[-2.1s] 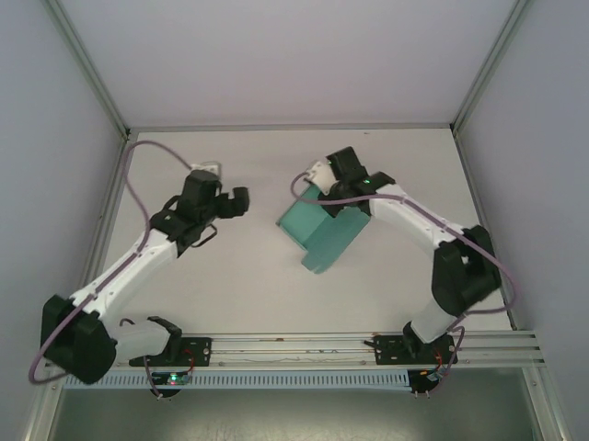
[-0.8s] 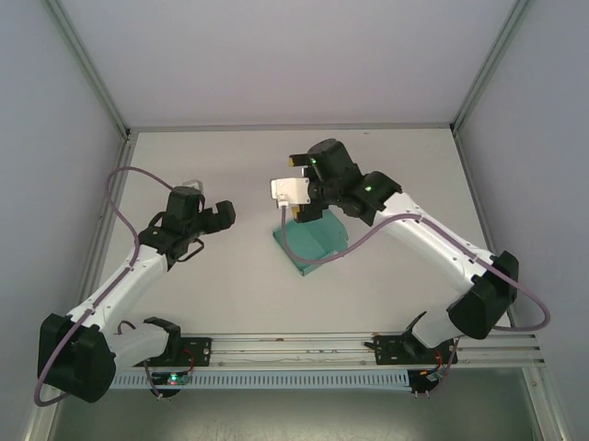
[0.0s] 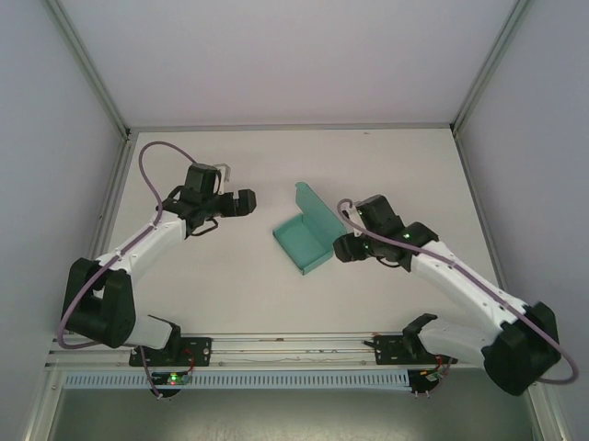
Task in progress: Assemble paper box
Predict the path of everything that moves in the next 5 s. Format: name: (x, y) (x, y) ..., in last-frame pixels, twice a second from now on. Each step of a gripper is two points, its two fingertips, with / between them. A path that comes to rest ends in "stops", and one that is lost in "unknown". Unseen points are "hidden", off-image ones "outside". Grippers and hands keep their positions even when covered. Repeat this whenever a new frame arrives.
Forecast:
teal paper box: (310, 234) (300, 233) (294, 235) (294, 235) (293, 226) (291, 215) (290, 204) (290, 206) (289, 205) (289, 209) (285, 223)
robot's left gripper: (223, 200)/(252, 198) (230, 191)/(259, 195) (251, 201)/(266, 218) (258, 211)/(264, 218) (263, 218)/(263, 218) (267, 200)/(267, 200) (270, 190)/(270, 190) (271, 194)/(272, 194) (267, 195)/(268, 195) (268, 205)/(270, 206) (255, 212)/(287, 212)
robot's right gripper: (338, 246)/(355, 240) (333, 229)/(334, 228) (323, 214)/(323, 214) (324, 216)/(324, 216) (323, 215)/(324, 215) (316, 191)/(317, 191) (313, 190)/(314, 190) (312, 193)/(313, 193) (307, 184)/(307, 184) (310, 199)/(310, 198) (308, 207)/(308, 207)

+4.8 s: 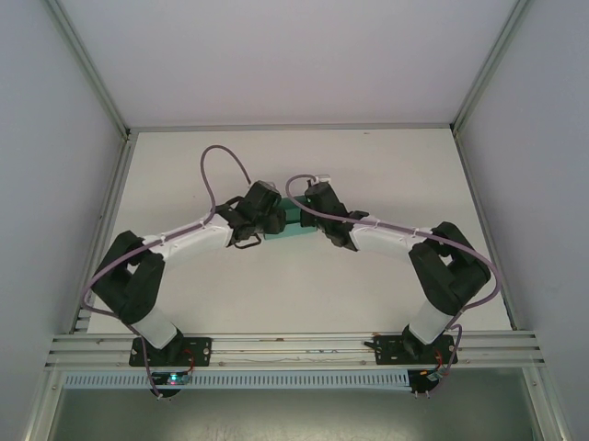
teal paper box: (288, 218) (281, 231) (279, 239) (282, 239) (289, 236) (292, 229) (290, 228) (292, 228) (310, 228) (327, 229) (323, 235)
robot's left gripper: (265, 217)/(282, 218) (240, 210)/(273, 206) (234, 234)/(257, 222) (248, 238)/(263, 229) (261, 234)/(269, 230) (269, 220)/(272, 219) (270, 219)/(271, 218) (268, 220)/(274, 216) (270, 194)/(294, 208) (300, 231)/(311, 264) (307, 230)/(314, 249)
robot's right gripper: (308, 204)/(309, 204) (306, 213)/(307, 213) (300, 221)/(301, 221) (303, 236)/(317, 233) (321, 248)/(353, 241) (333, 222)/(363, 222) (304, 212)/(322, 218) (297, 213)/(305, 218) (317, 214)/(324, 221) (335, 216)/(340, 227) (334, 220)/(338, 232)

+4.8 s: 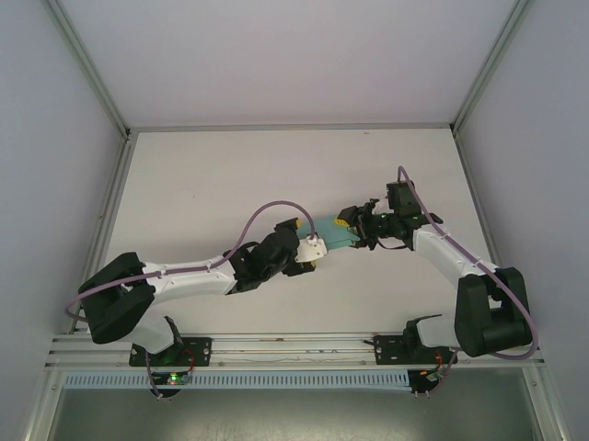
teal paper box: (327, 233) (316, 237) (306, 241) (299, 250) stops
robot's left gripper: (303, 226)/(314, 255) (309, 234)/(314, 250) (290, 238)/(293, 252) (282, 250)/(283, 262) (282, 250)/(284, 262) (283, 248)/(286, 260) (282, 247)/(286, 260) (283, 246)/(287, 260) (285, 246)/(289, 259) (287, 244)/(291, 257) (275, 228)/(289, 255)
robot's right gripper: (334, 221)/(338, 233) (335, 221)/(340, 238) (358, 193)/(377, 203) (327, 217)/(345, 210) (322, 234)/(328, 230) stops

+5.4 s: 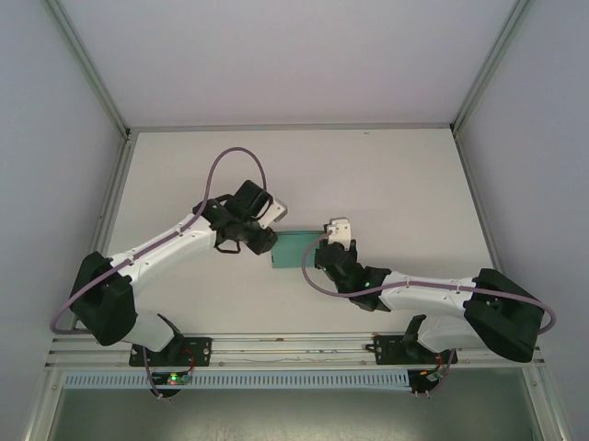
teal paper box: (298, 249) (298, 249) (298, 250) (299, 250) (300, 251) (303, 249) (306, 246) (308, 244) stops
robot's left gripper: (266, 234)/(273, 240) (272, 234)/(272, 234) (274, 238)/(274, 238) (275, 239)/(275, 239) (275, 248)/(275, 248) (280, 244)/(280, 244) (281, 243)/(282, 243) (276, 245)/(286, 247) (271, 233)/(289, 235) (282, 238)/(288, 238) (286, 236)/(292, 236)
robot's right gripper: (326, 236)/(326, 236) (326, 237)/(327, 237) (327, 243)/(327, 243) (327, 243)/(328, 243) (326, 244)/(334, 243) (323, 235)/(349, 230) (332, 223)/(353, 223) (334, 229)/(350, 232) (334, 229)/(348, 232) (336, 231)/(348, 234) (339, 230)/(342, 230)

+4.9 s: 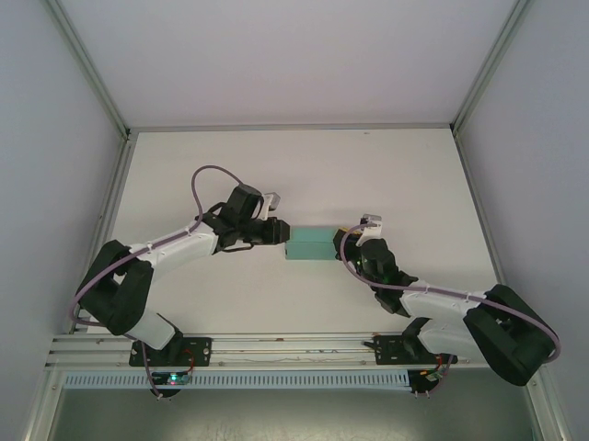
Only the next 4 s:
teal paper box: (312, 243) (314, 244) (315, 244) (315, 244) (316, 240) (312, 226) (301, 216) stops
robot's left gripper: (286, 237)/(291, 237) (279, 233)/(294, 234) (263, 211)/(292, 213) (191, 231)/(224, 224) (183, 241)/(216, 233) (182, 243)/(214, 234) (182, 243)/(215, 234) (183, 243)/(215, 234) (181, 233)/(214, 225)
robot's right gripper: (338, 230)/(342, 230) (338, 231)/(352, 231) (316, 216)/(347, 207) (308, 250)/(314, 217) (311, 249)/(313, 228) (311, 230)/(313, 217) (297, 215)/(296, 202) (302, 237)/(300, 207) (312, 224)/(327, 192)

